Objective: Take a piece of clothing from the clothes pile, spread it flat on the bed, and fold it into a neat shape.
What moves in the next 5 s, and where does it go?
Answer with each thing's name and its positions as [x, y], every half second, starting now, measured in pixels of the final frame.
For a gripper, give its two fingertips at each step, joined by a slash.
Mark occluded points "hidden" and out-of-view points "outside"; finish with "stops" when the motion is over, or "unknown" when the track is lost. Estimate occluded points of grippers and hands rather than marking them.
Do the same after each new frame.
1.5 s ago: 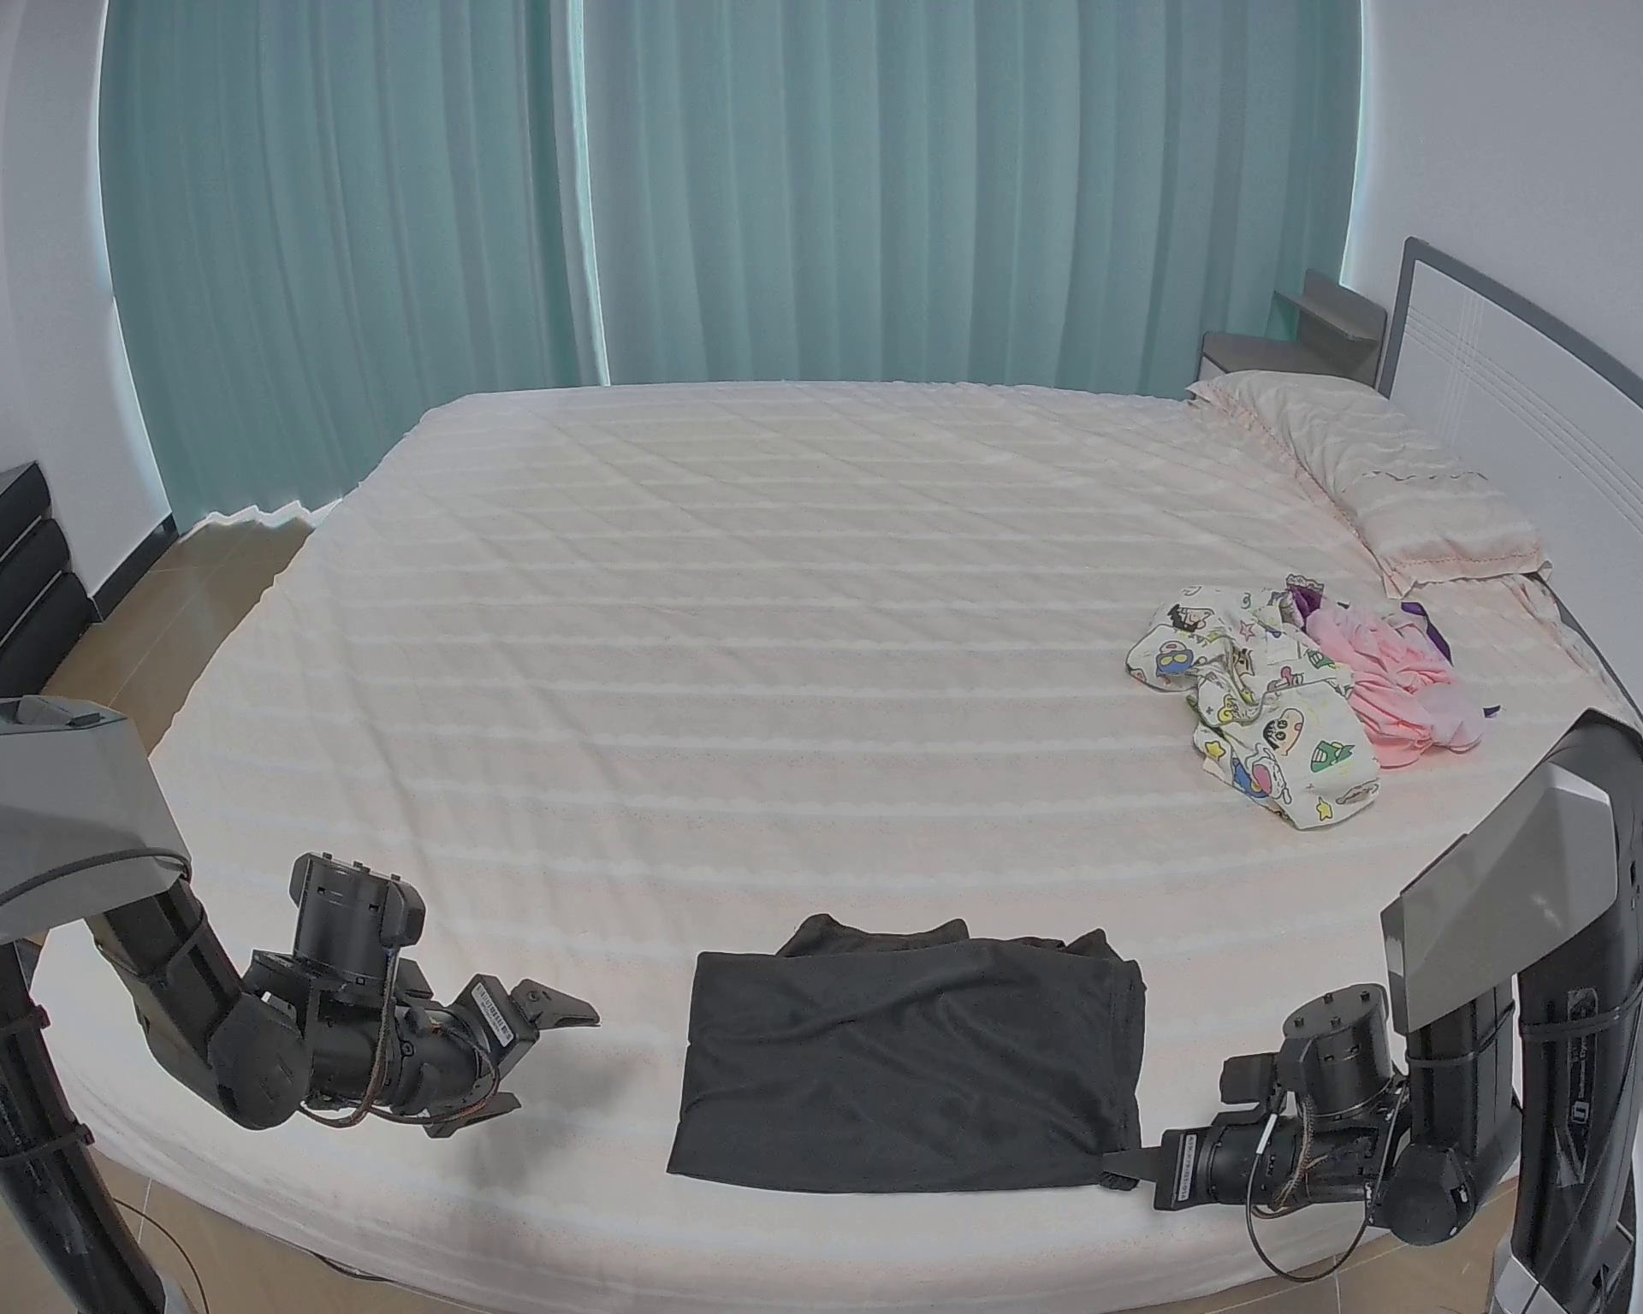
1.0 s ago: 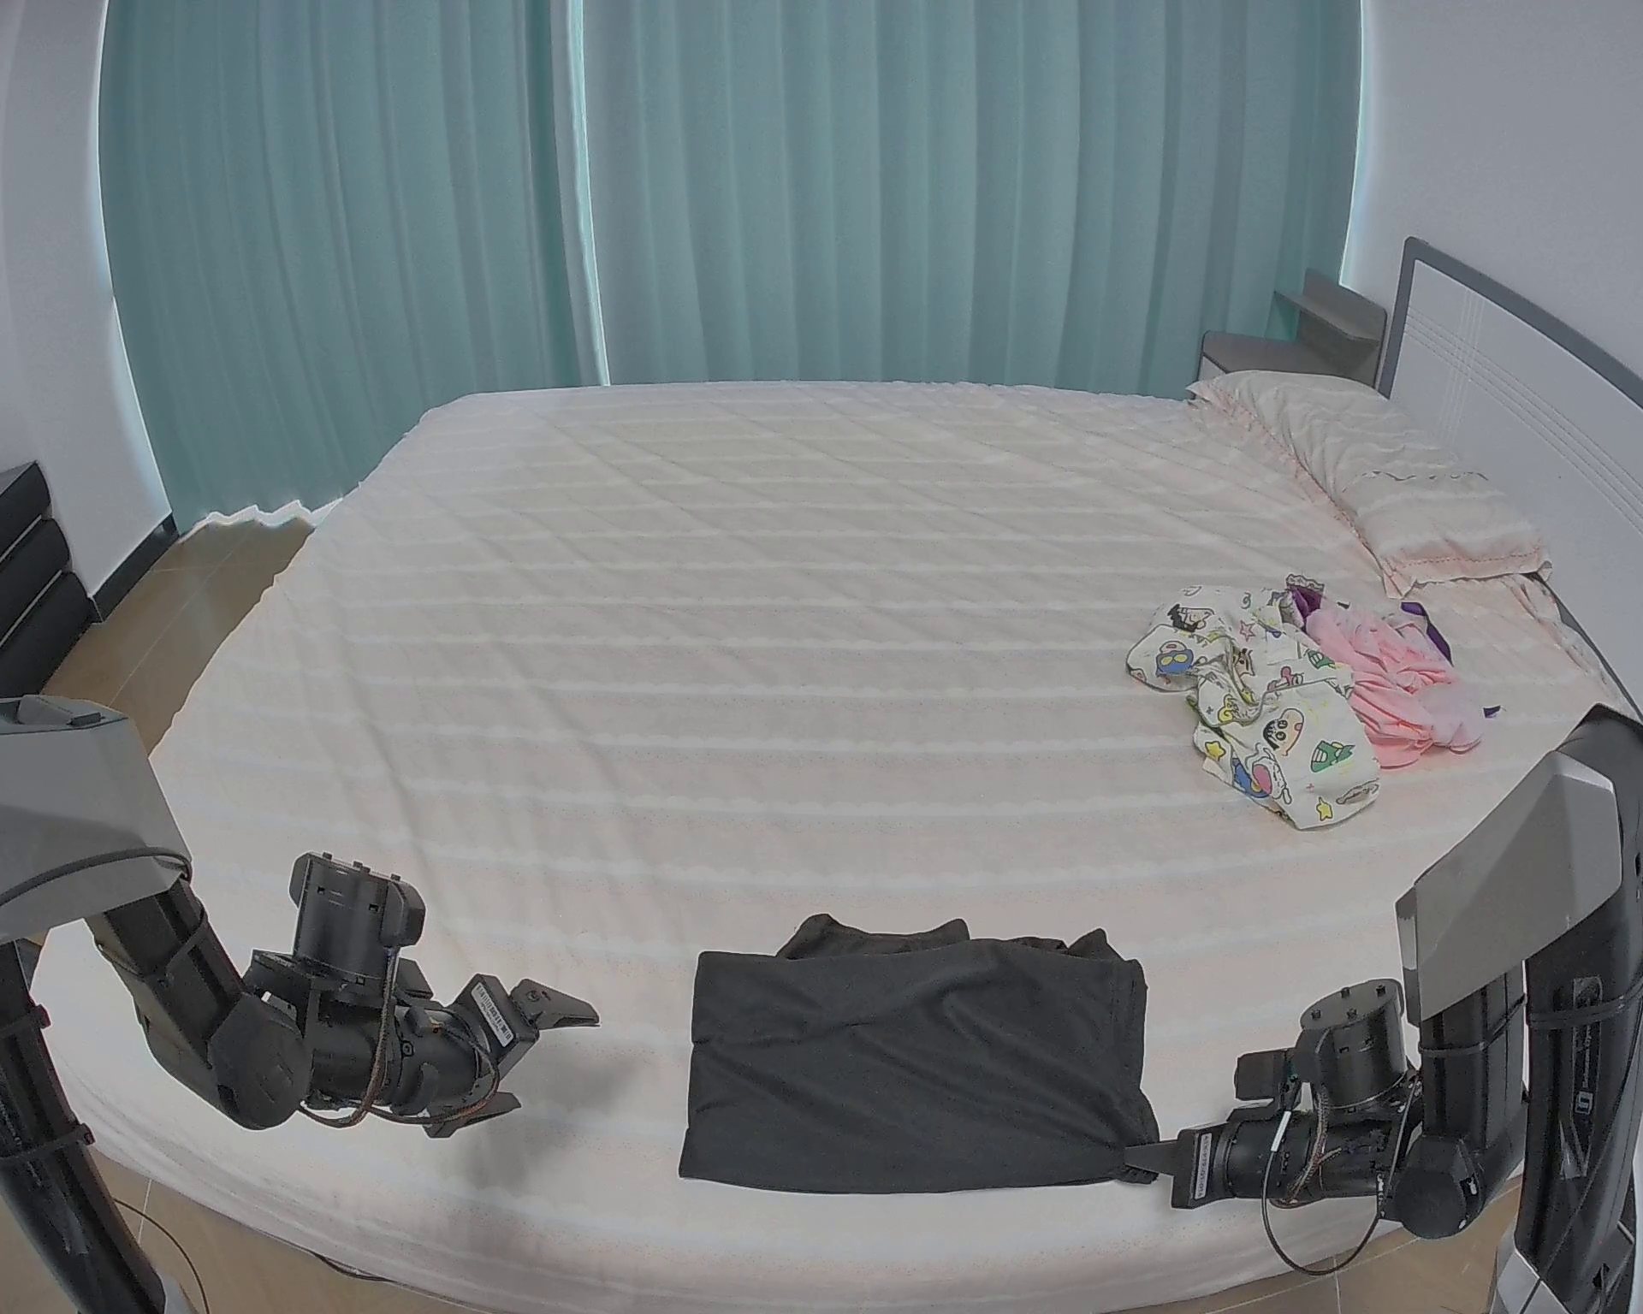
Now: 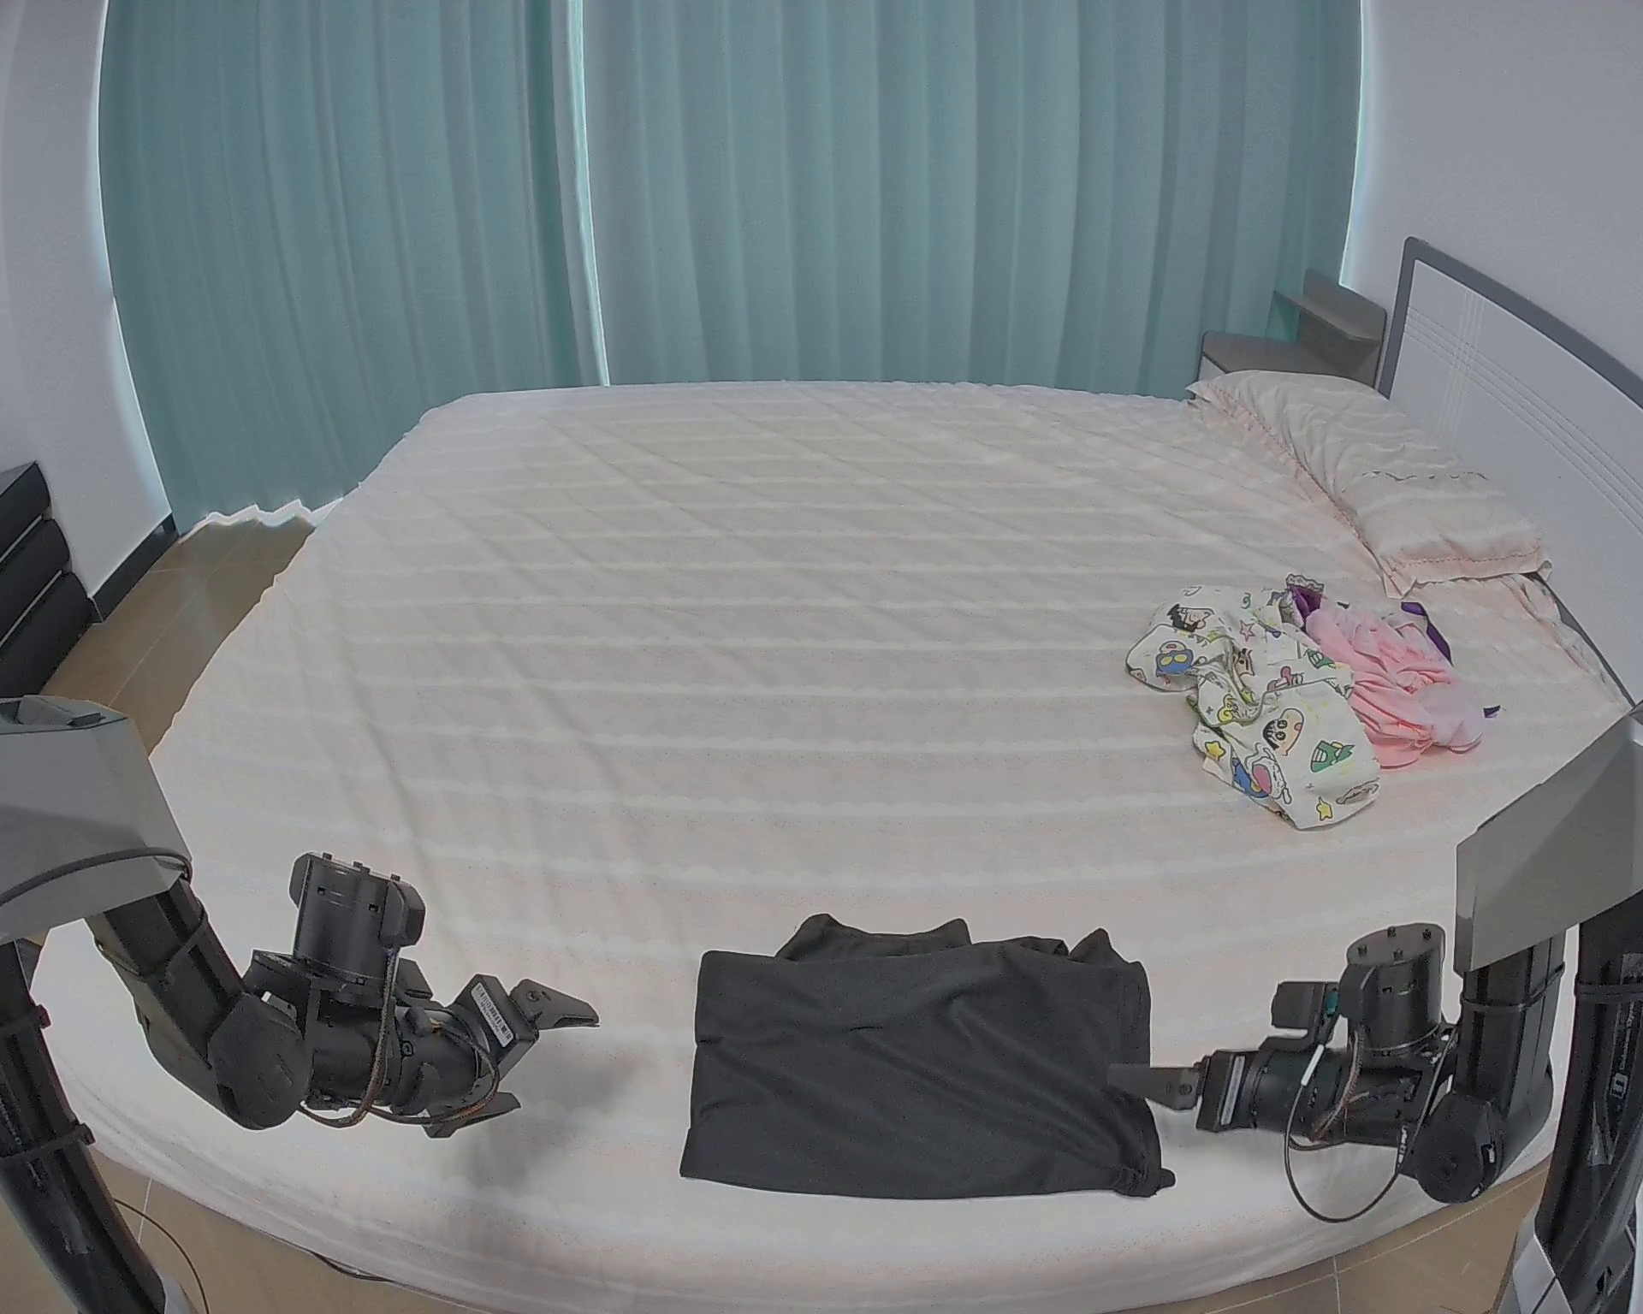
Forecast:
robot's right gripper: [1115, 1071]/[1198, 1067] [1050, 953]/[1127, 976] [1037, 927]/[1103, 949] [1092, 930]/[1096, 932] [1084, 911]/[1119, 930] [1049, 910]/[1113, 952] [1089, 933]/[1093, 936] [1129, 918]/[1132, 921] [1078, 924]/[1132, 960] [1063, 938]/[1120, 966] [1085, 947]/[1091, 950]

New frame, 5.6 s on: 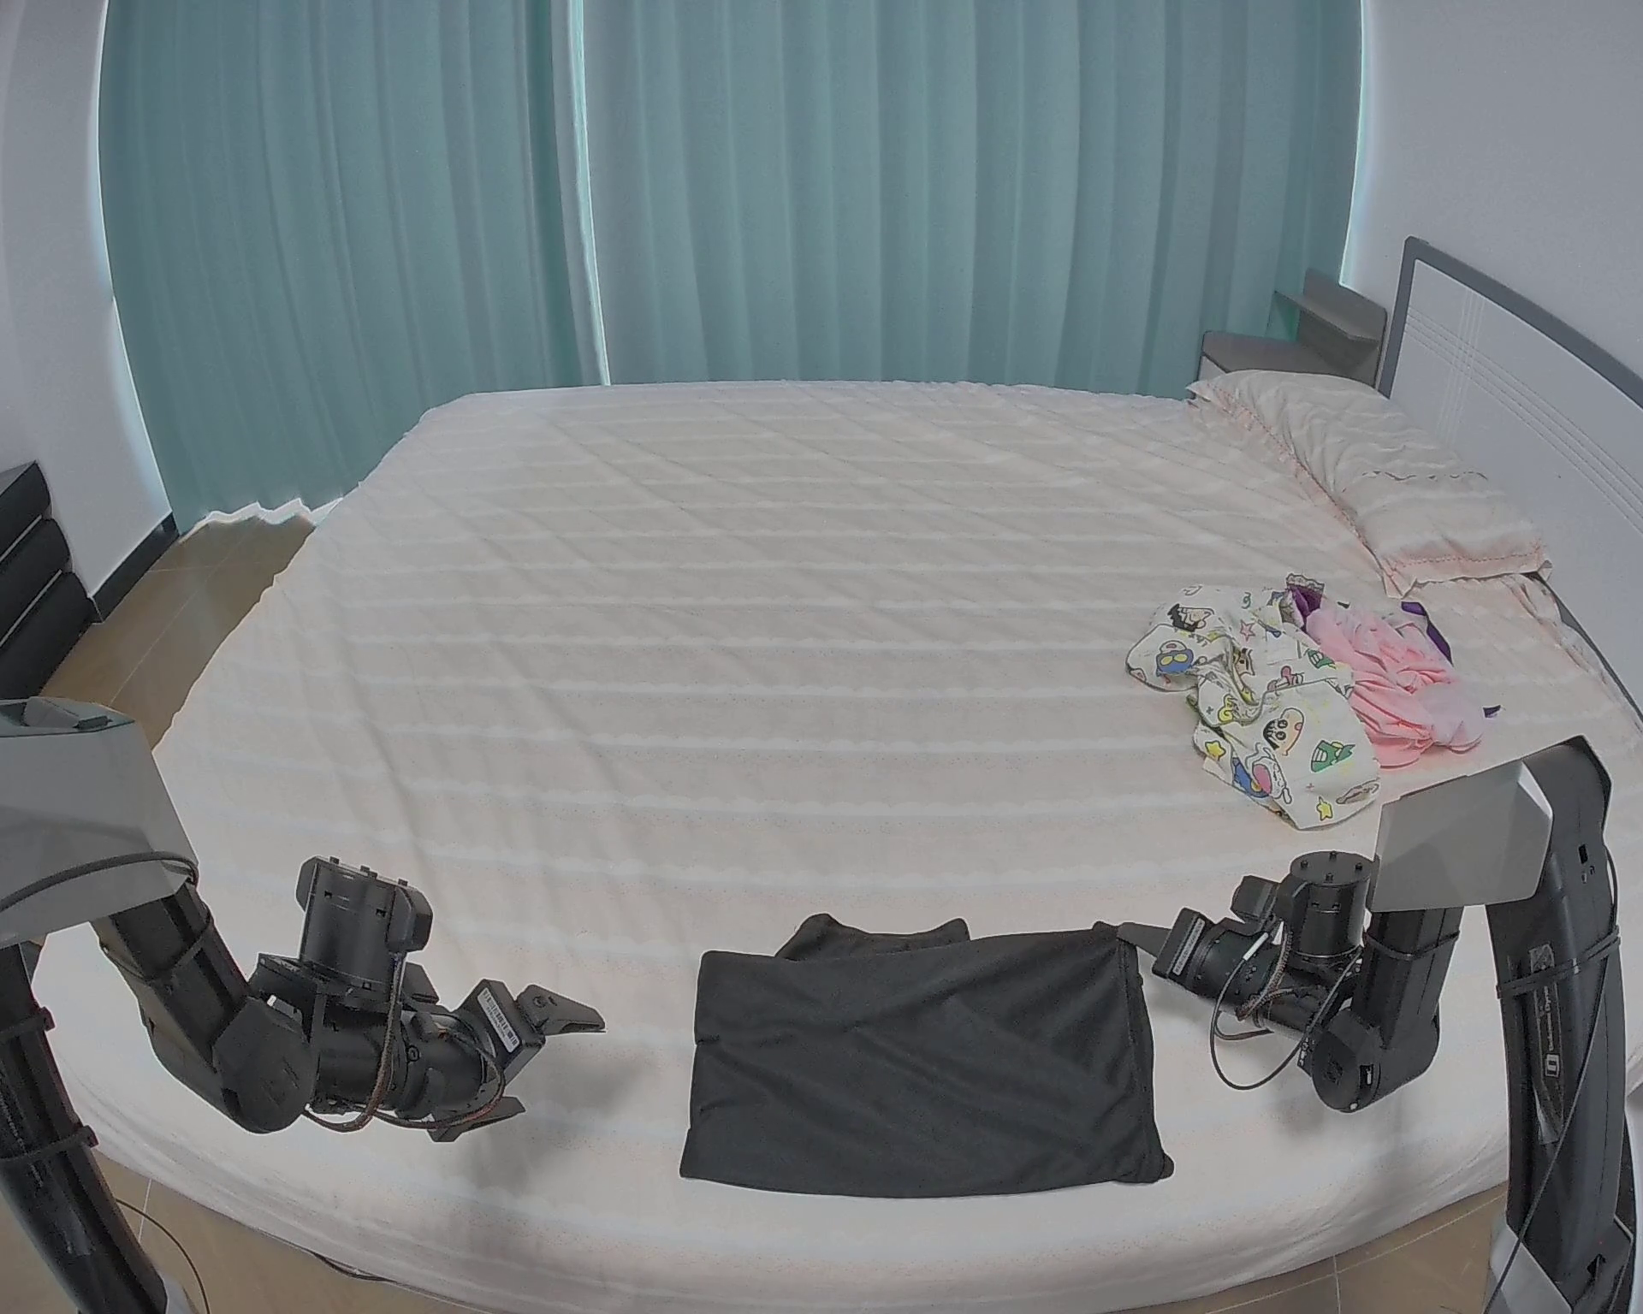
robot's left gripper: [520, 1104]/[598, 1023] [520, 1104]/[598, 1024] [518, 1103]/[597, 1023] [541, 1077]/[632, 1008] [544, 1045]/[646, 1002] [614, 1033]/[723, 1008] [662, 1028]/[772, 1026] [698, 1037]/[807, 1041] [696, 1034]/[804, 1042] [719, 1030]/[827, 1035] [720, 1028]/[828, 1034]
robot's right gripper: [1126, 926]/[1129, 928] [1139, 910]/[1142, 912] [1115, 896]/[1167, 935] [1102, 949]/[1162, 987] [1079, 996]/[1147, 1025] [1084, 1019]/[1156, 1038] [1080, 1036]/[1153, 1052] [1079, 1040]/[1152, 1056] [1076, 1043]/[1149, 1059] [1074, 1040]/[1146, 1058] [1074, 1019]/[1145, 1036]

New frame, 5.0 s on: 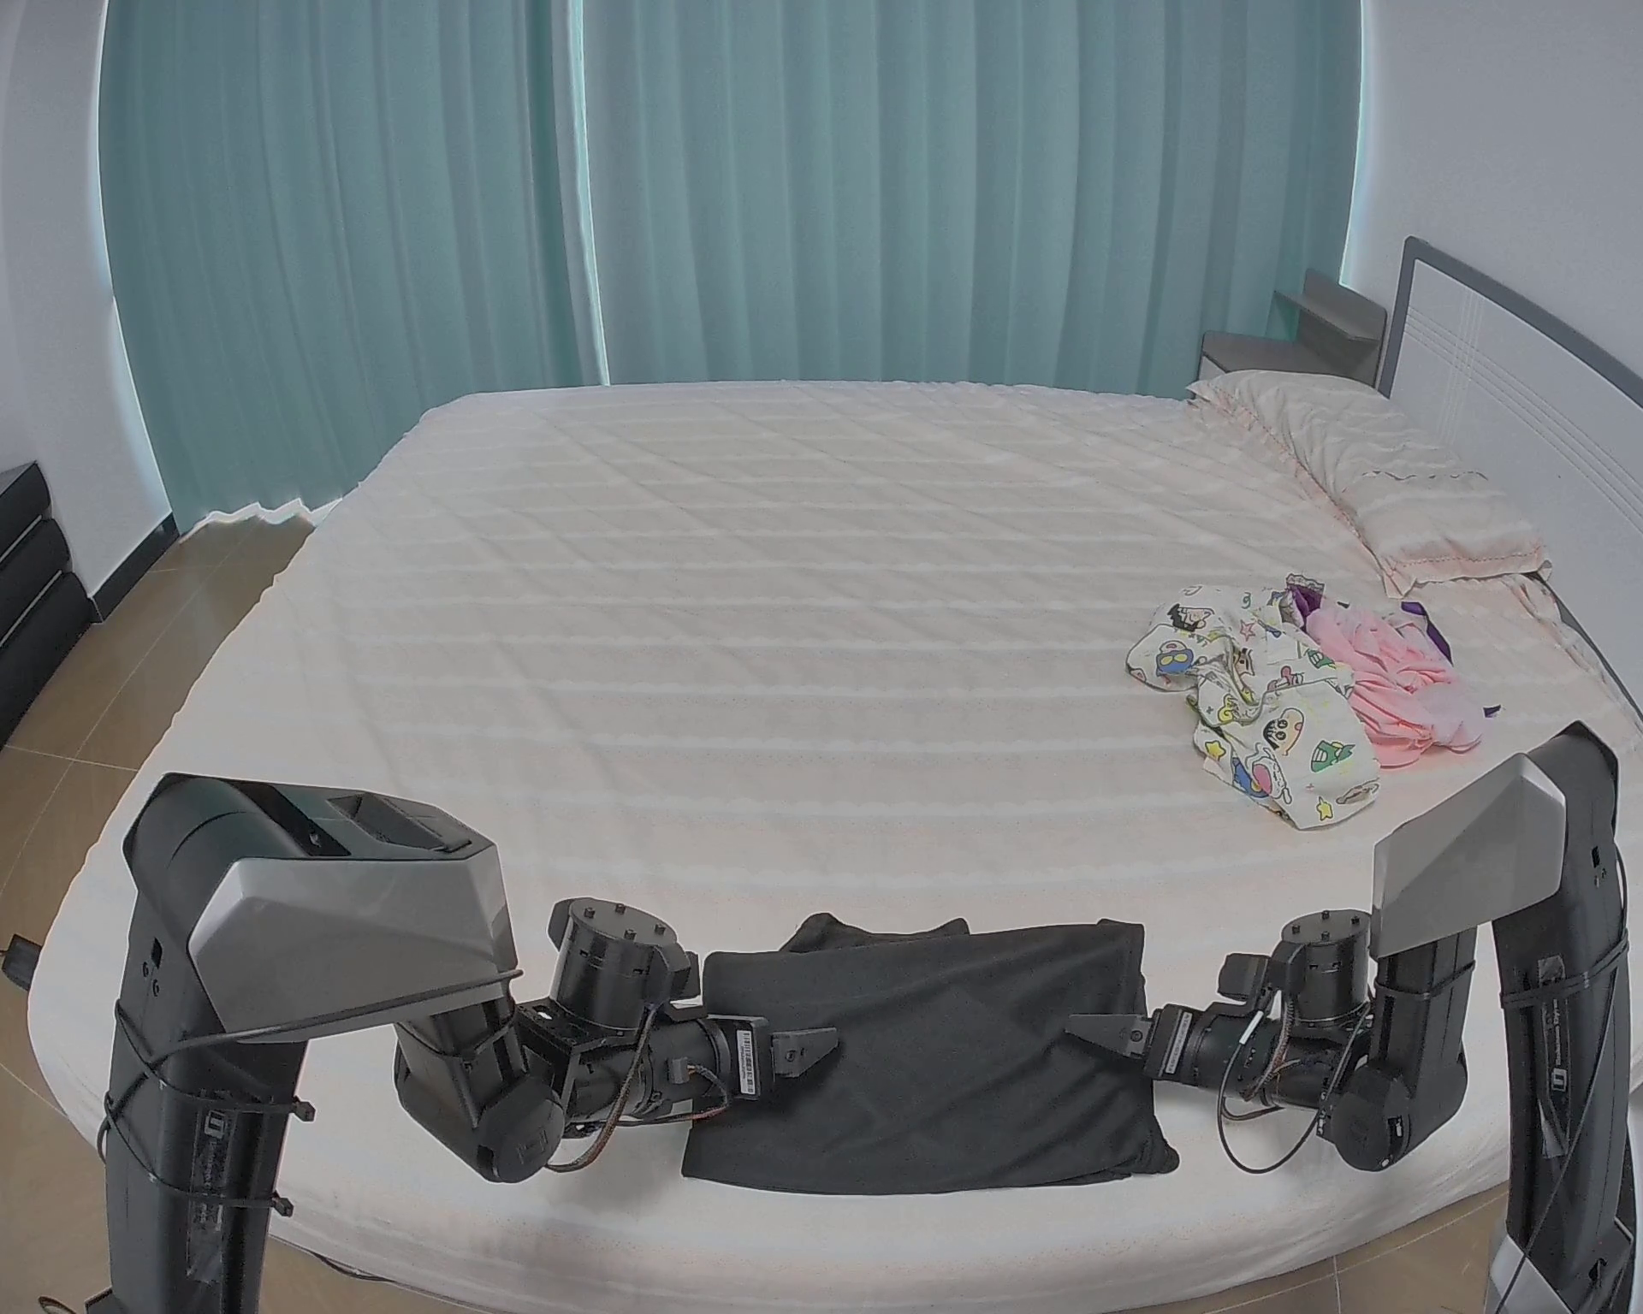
black garment: [927, 1057] [927, 1058] [929, 1060] [936, 1060] [945, 1060] [955, 1060] [960, 1062] [959, 1068] [955, 1081] stops
robot's left gripper: [720, 1028]/[828, 1034] [727, 1026]/[835, 1032] [779, 1028]/[806, 1028] [788, 1022]/[796, 1022] [809, 1020]/[817, 1020] [816, 1011]/[824, 1011] [816, 1013]/[825, 1013] [810, 1029]/[818, 1028] [735, 1028]/[849, 1022] [713, 1018]/[822, 1005] [761, 981]/[770, 979]
robot's right gripper: [1074, 1019]/[1145, 1036] [1013, 1036]/[1087, 1045] [1039, 1039]/[1047, 1040] [1052, 1038]/[1059, 1039] [1065, 1028]/[1072, 1029] [1083, 1017]/[1090, 1019] [1086, 1019]/[1093, 1021] [1085, 1023]/[1094, 1024] [1075, 1012]/[1148, 1027] [1107, 958]/[1168, 991] [1069, 962]/[1131, 997]

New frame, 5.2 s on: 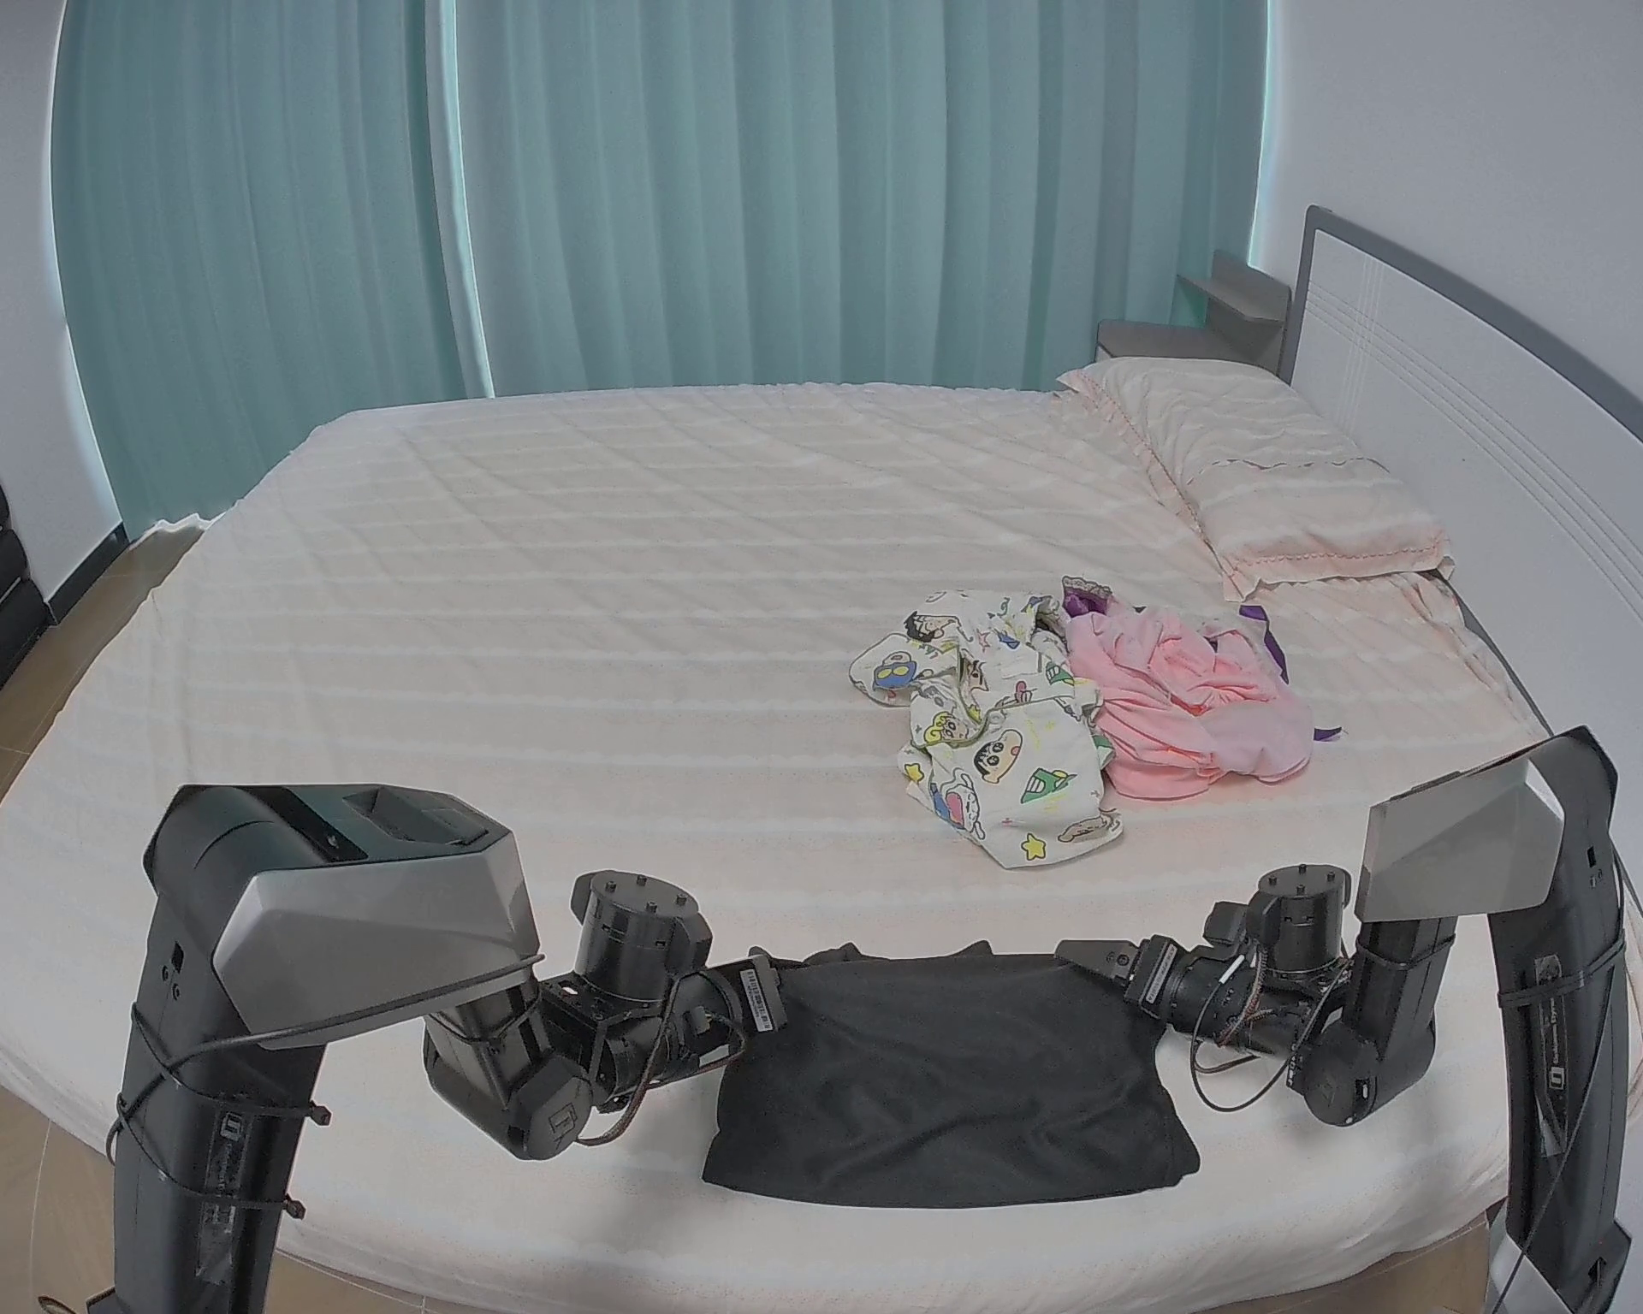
black garment: [950, 1081] [946, 1077] [940, 1075] [939, 1073] [937, 1060] [934, 1005] [934, 988] [933, 988] [933, 989] [933, 1003] [932, 1016]
robot's left gripper: [758, 977]/[769, 974] [755, 970]/[766, 967] [726, 970]/[773, 958] [668, 986]/[771, 959] [657, 1061]/[758, 1035] [682, 1083]/[788, 1071] [691, 1059]/[797, 1047] [738, 1062]/[745, 1061] [731, 1073]/[738, 1072] [715, 1096]/[722, 1095] [691, 1108]/[730, 1106]
robot's right gripper: [1063, 944]/[1124, 983] [1094, 934]/[1097, 936] [1096, 917]/[1110, 926] [1091, 917]/[1154, 959] [1105, 939]/[1170, 977] [1104, 959]/[1174, 990] [1099, 973]/[1170, 1001] [1095, 1038]/[1170, 1048] [1119, 1078]/[1131, 1078] [1139, 1106]/[1145, 1105] [1121, 1127]/[1168, 1116]

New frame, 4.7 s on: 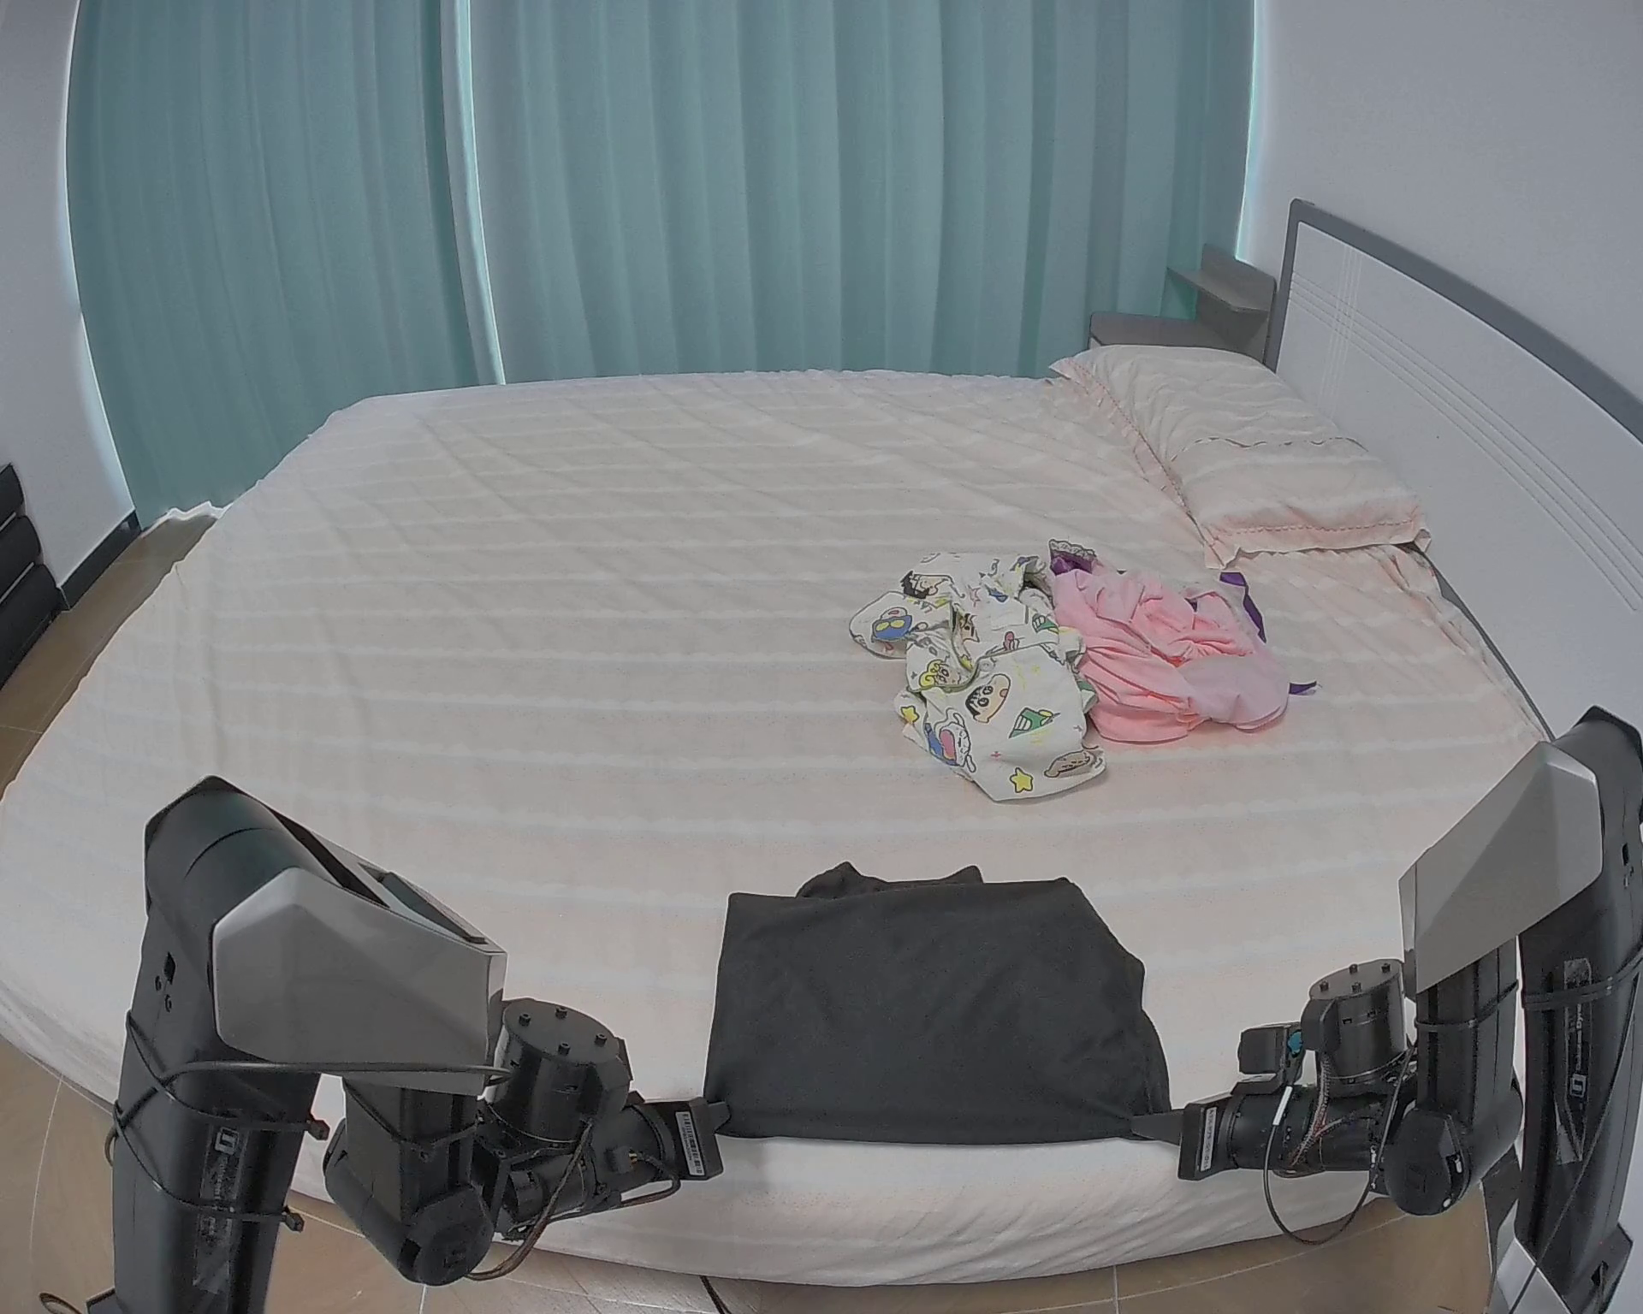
robot's left gripper: [708, 1106]/[715, 1105] [658, 1107]/[763, 1100] [626, 1060]/[728, 1032] [615, 1071]/[711, 1030] [614, 1073]/[709, 1031] [603, 1036]/[698, 995] [476, 919]/[577, 879] [290, 848]/[387, 809] [181, 979]/[275, 970] [33, 1006]/[112, 1001] outside/[56, 1045]
robot's right gripper: [1143, 1119]/[1148, 1118] [1110, 1105]/[1193, 1090] [1061, 889]/[1139, 920] [944, 876]/[1026, 914] [989, 864]/[1060, 910] [1092, 800]/[1154, 857] [1245, 717]/[1305, 780] [1407, 718]/[1460, 772] [1492, 889]/[1547, 904] [1537, 1089]/[1618, 1047] [1575, 1076]/outside

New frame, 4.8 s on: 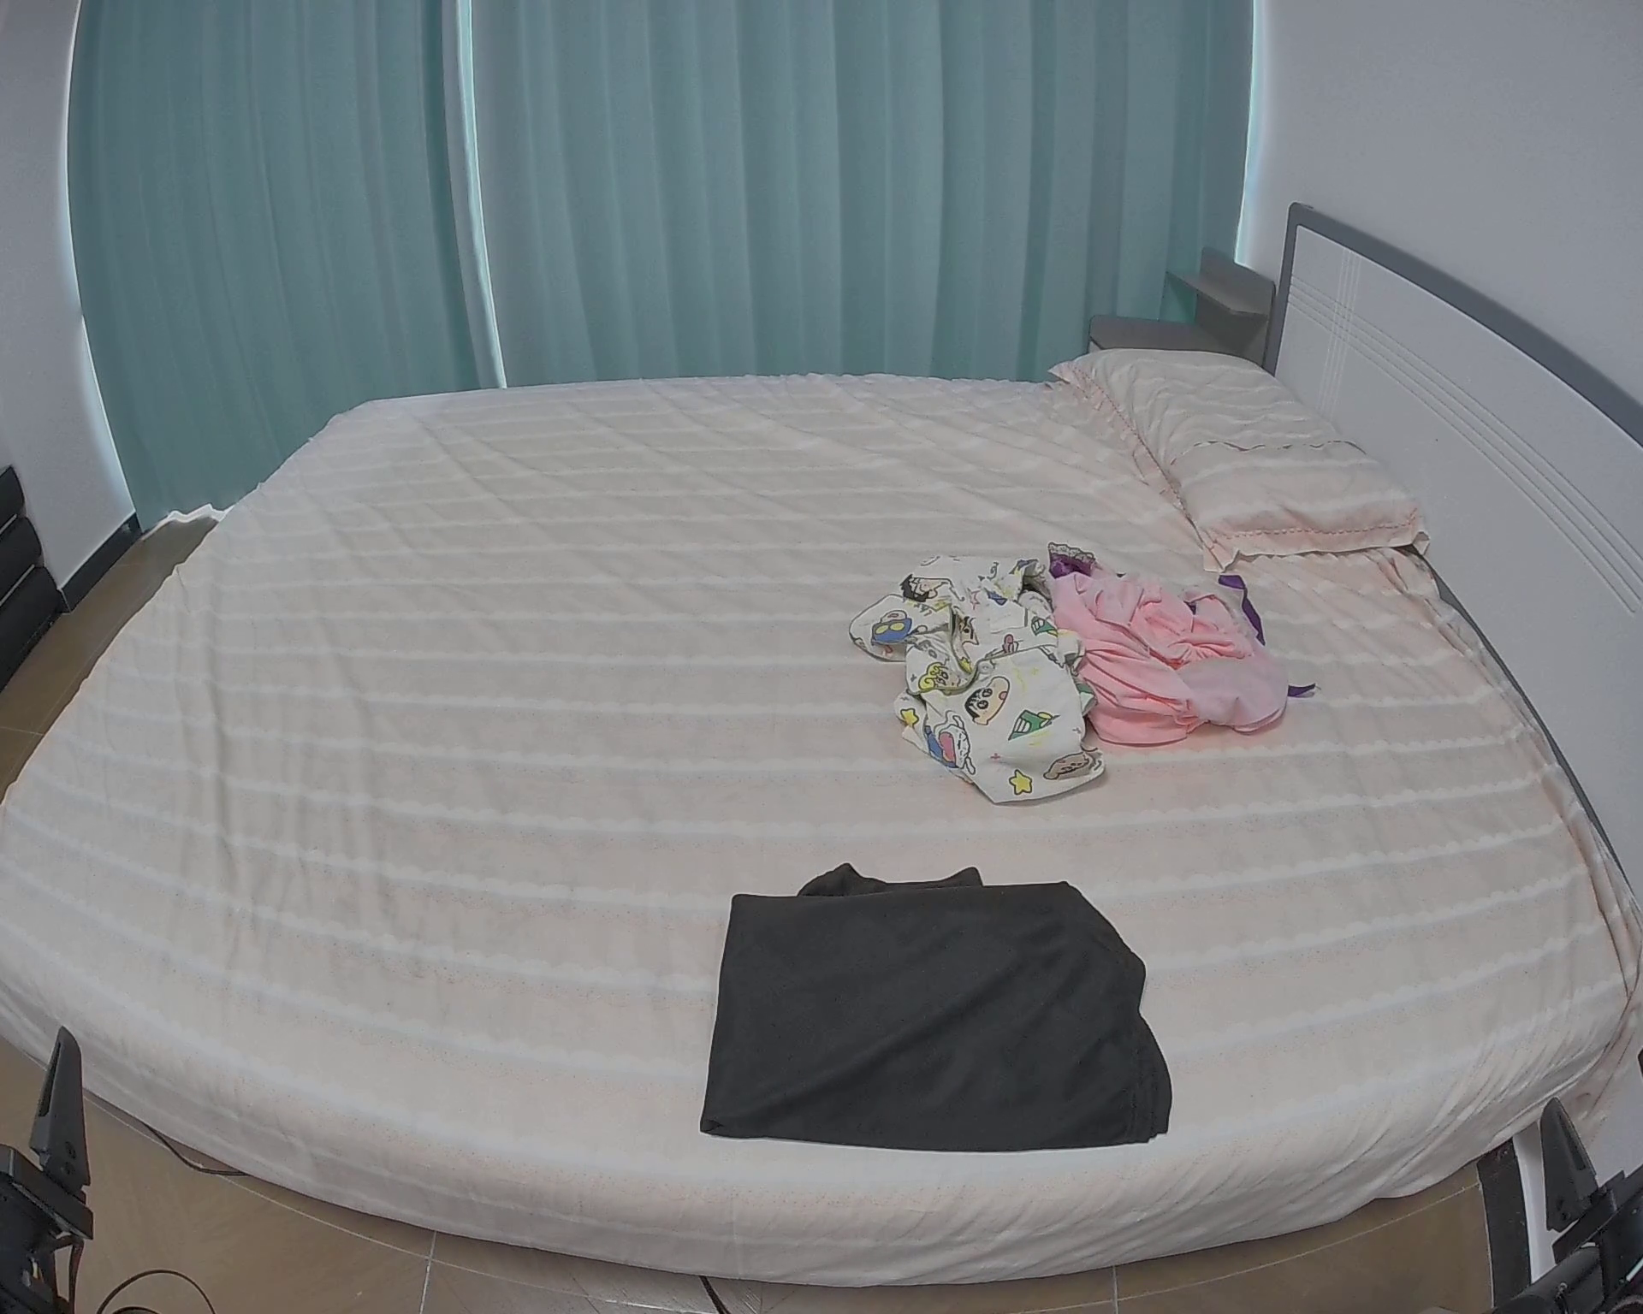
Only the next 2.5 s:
robot's left gripper: outside/[67, 1034] outside/[98, 1083] [34, 1068]/[146, 1117] [84, 1096]/[206, 1167] stops
robot's right gripper: [1555, 1097]/[1641, 1049] [1574, 1075]/outside [1538, 1113]/[1628, 1050] stops

